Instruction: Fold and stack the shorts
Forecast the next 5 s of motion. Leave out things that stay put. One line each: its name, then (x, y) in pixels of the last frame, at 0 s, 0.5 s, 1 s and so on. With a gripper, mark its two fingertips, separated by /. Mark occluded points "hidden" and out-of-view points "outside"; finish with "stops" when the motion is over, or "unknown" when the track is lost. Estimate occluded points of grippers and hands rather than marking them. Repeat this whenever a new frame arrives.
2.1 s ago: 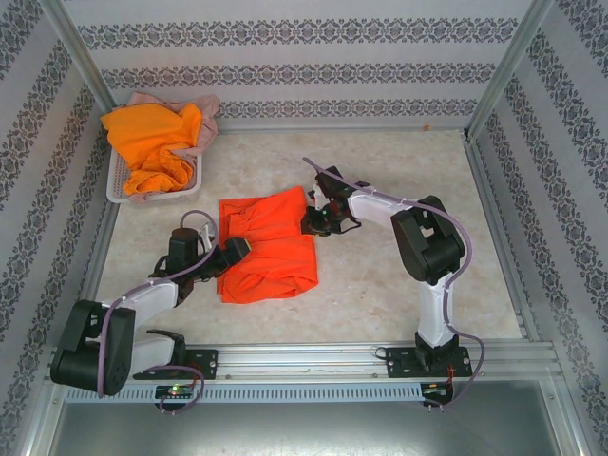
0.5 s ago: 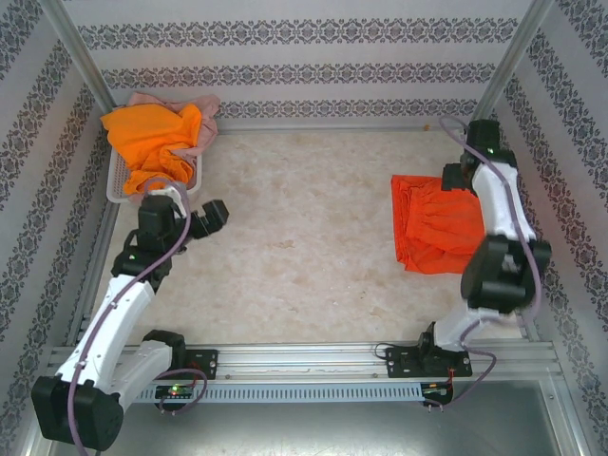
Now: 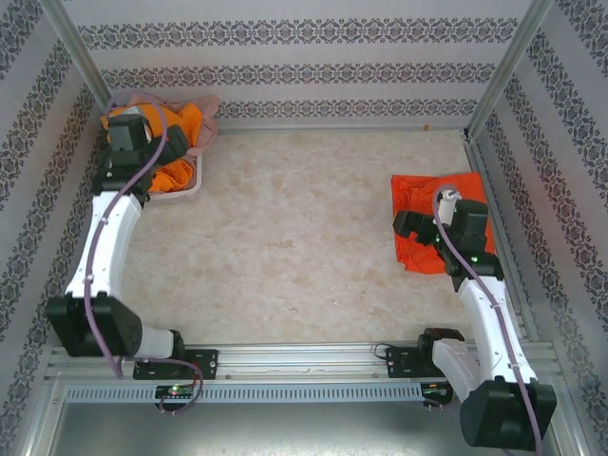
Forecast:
orange drawstring shorts: (154, 145) (154, 145) (154, 145) (154, 144) (153, 140) (186, 109) (257, 148) (306, 205) (305, 203) (303, 207) (302, 208)
robot's left gripper: (140, 152)/(175, 137) (115, 192)/(139, 166) (125, 197)/(138, 174) (134, 191)/(139, 179) (127, 166)/(128, 166) (151, 8)/(151, 8) (275, 56)/(276, 56) (292, 151)/(292, 151) (280, 144)/(281, 144) (279, 151)/(280, 151) (279, 151)/(279, 151)
robot's right gripper: (400, 215)/(431, 221) (398, 221)/(425, 229) (397, 221)/(424, 230) (397, 222)/(424, 231) (396, 223)/(423, 232) (394, 223)/(419, 233) (396, 214)/(420, 222) (351, 233)/(379, 228) (290, 242)/(317, 229) (287, 229)/(308, 223) (294, 225)/(298, 224)

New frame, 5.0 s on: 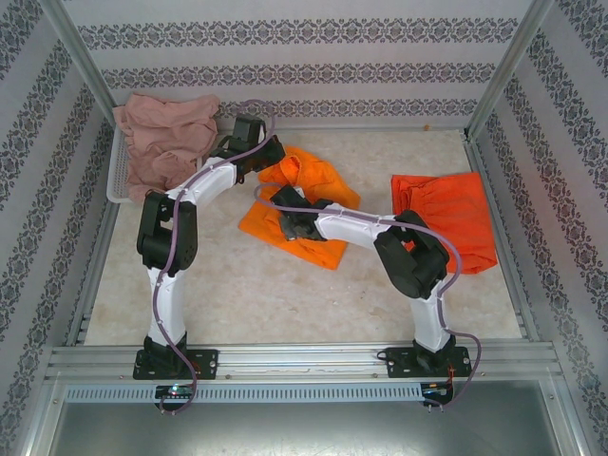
orange drawstring shorts: (302, 208) (259, 176) (215, 144) (255, 184) (294, 223) (306, 240) (309, 243) (310, 243) (310, 243) (309, 243) (305, 242)
robot's left gripper: (279, 151)/(280, 151) (266, 125)/(266, 125) (190, 38)/(190, 38) (255, 31)/(256, 31) (356, 150)/(358, 150) (330, 96)/(362, 102) (275, 173)/(307, 178) (242, 257)/(270, 250) (236, 259)/(263, 249) (236, 258)/(263, 248) (228, 265)/(254, 253)
robot's right gripper: (294, 225)/(298, 224) (291, 201)/(291, 201) (196, 190)/(197, 190) (272, 201)/(273, 201) (380, 258)/(381, 258) (382, 261)/(397, 276) (364, 213)/(392, 218) (332, 201)/(356, 199) (337, 205)/(358, 202) (353, 205)/(369, 203) (368, 196)/(369, 196)

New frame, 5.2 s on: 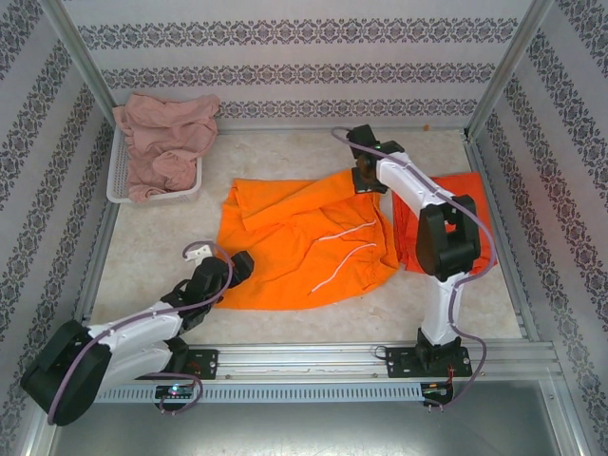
orange drawstring shorts: (303, 241) (299, 244) (296, 246) (296, 246) (296, 246) (295, 244) (293, 238) stops
robot's left gripper: (220, 271)/(246, 257) (206, 282)/(230, 266) (206, 283)/(230, 266) (206, 283)/(230, 266) (206, 283)/(230, 266) (206, 283)/(230, 266) (206, 283)/(230, 266) (206, 283)/(230, 266) (206, 283)/(230, 266) (205, 286)/(230, 269) (198, 281)/(224, 266)
robot's right gripper: (374, 185)/(375, 185) (391, 188)/(406, 188) (335, 163)/(356, 159) (259, 230)/(266, 208) (256, 233)/(258, 217) (252, 197)/(252, 196) (266, 146)/(266, 146) (265, 123)/(274, 117) (273, 108)/(306, 95) (346, 186)/(377, 188) (366, 240)/(387, 243)

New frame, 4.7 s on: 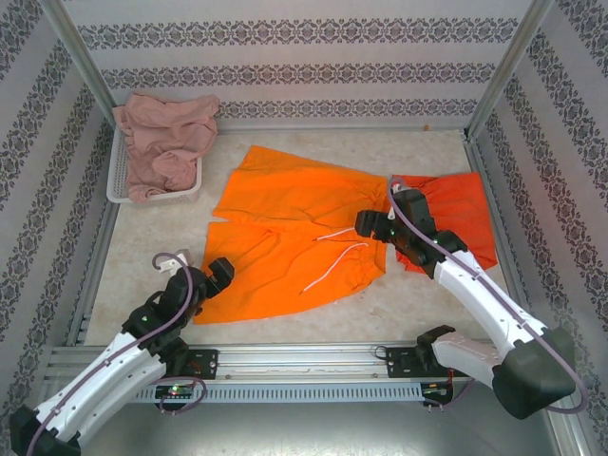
orange drawstring shorts: (291, 237) (291, 237) (291, 237) (288, 234) (284, 229) (282, 226) (282, 226) (283, 219) (281, 217) (280, 218) (274, 214)
robot's left gripper: (200, 280)/(226, 264) (197, 292)/(224, 275) (192, 304)/(220, 284) (190, 308)/(218, 287) (198, 314)/(217, 295) (198, 321)/(214, 306) (204, 314)/(208, 310) (209, 283)/(209, 283) (185, 265)/(185, 265) (186, 267)/(186, 267) (174, 246)/(175, 246)
robot's right gripper: (362, 219)/(390, 223) (367, 254)/(386, 256) (371, 262)/(380, 263) (368, 239)/(369, 239) (370, 240)/(373, 241) (368, 238)/(379, 241) (369, 226)/(386, 230) (349, 240)/(373, 226) (357, 277)/(361, 252) (356, 267)/(355, 252) (354, 251)/(354, 251)

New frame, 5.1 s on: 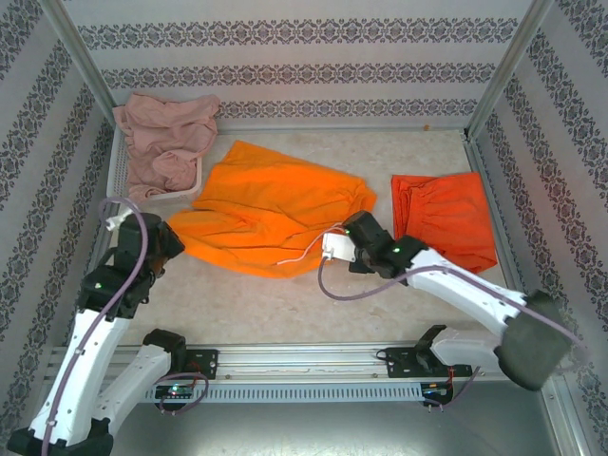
orange drawstring shorts: (273, 213) (245, 237) (257, 246) (257, 244) (257, 239) (257, 238) (273, 242) (280, 247) stops
robot's left gripper: (166, 234)/(167, 234) (134, 194)/(134, 193) (162, 187)/(162, 187) (166, 188)/(170, 185) (148, 190)/(177, 168) (193, 242)/(216, 221) (204, 269)/(227, 249) (200, 249)/(224, 230) (223, 252)/(248, 236) (209, 271)/(234, 254) (220, 218)/(240, 210)
robot's right gripper: (353, 247)/(353, 246) (352, 267)/(352, 266) (356, 255)/(356, 254) (352, 240)/(357, 237) (340, 203)/(369, 200) (300, 250)/(327, 251) (319, 247)/(346, 252) (325, 229)/(352, 232) (331, 211)/(355, 221) (330, 208)/(352, 222) (333, 193)/(356, 202)

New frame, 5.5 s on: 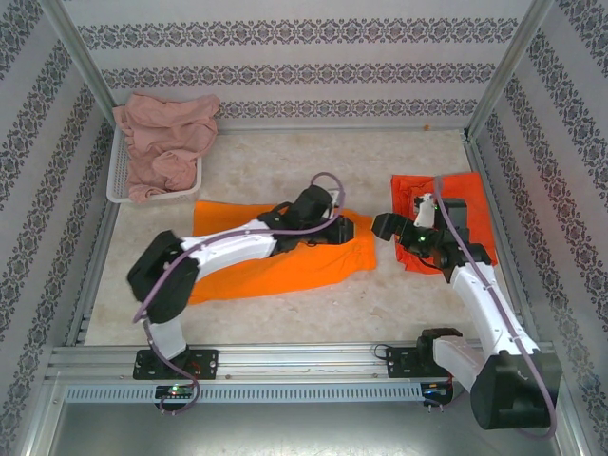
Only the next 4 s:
orange drawstring shorts: (275, 250) (271, 250) (268, 251) (266, 251) (264, 252) (270, 253) (308, 246) (325, 242) (341, 238)
robot's left gripper: (347, 230)/(352, 230) (351, 246)/(352, 246) (341, 253)/(341, 252) (340, 253)/(341, 253) (340, 253)/(340, 253) (313, 235)/(319, 234) (252, 238)/(274, 234) (244, 251)/(268, 247) (246, 256)/(269, 252)
robot's right gripper: (374, 224)/(397, 236) (378, 231)/(396, 245) (360, 246)/(375, 256) (349, 245)/(362, 251) (347, 248)/(353, 250) (352, 245)/(353, 245) (393, 208)/(394, 208) (408, 178)/(409, 178) (361, 185)/(361, 185)

